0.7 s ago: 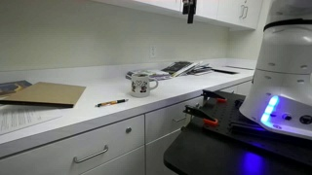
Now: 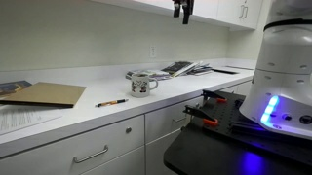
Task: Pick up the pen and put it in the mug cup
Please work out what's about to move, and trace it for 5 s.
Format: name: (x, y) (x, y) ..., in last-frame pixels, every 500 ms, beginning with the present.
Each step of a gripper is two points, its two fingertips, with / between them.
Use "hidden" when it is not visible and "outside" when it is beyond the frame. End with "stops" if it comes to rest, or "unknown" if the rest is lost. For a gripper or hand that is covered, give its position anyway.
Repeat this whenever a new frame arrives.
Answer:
orange and black pen: (112, 103) (112, 103) (112, 103) (112, 103) (112, 103) (112, 103) (111, 103) (106, 99) (111, 89) (119, 78) (127, 67)
gripper: (184, 24)/(176, 17) (168, 40)/(151, 38) (158, 59)/(136, 58) (145, 69)/(125, 66) (133, 82)/(119, 77) (124, 100)/(114, 93) (119, 104)/(115, 100) (113, 100)/(112, 99) (114, 85)/(113, 84) (123, 76)/(121, 75) (131, 65)/(129, 65)

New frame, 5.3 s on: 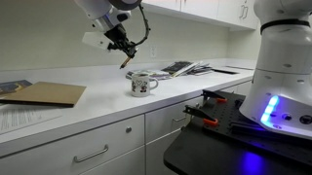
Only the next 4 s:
orange and black pen: (129, 58) (135, 57) (139, 56) (141, 60) (141, 69) (141, 80) (141, 84) stops
gripper: (132, 57)/(130, 57) (138, 55)/(136, 55) (142, 53)/(140, 53) (143, 56)/(141, 56) (144, 64)/(141, 64) (145, 67)/(140, 67) (143, 65)/(131, 64) (146, 63)/(132, 63) (148, 59)/(133, 59)

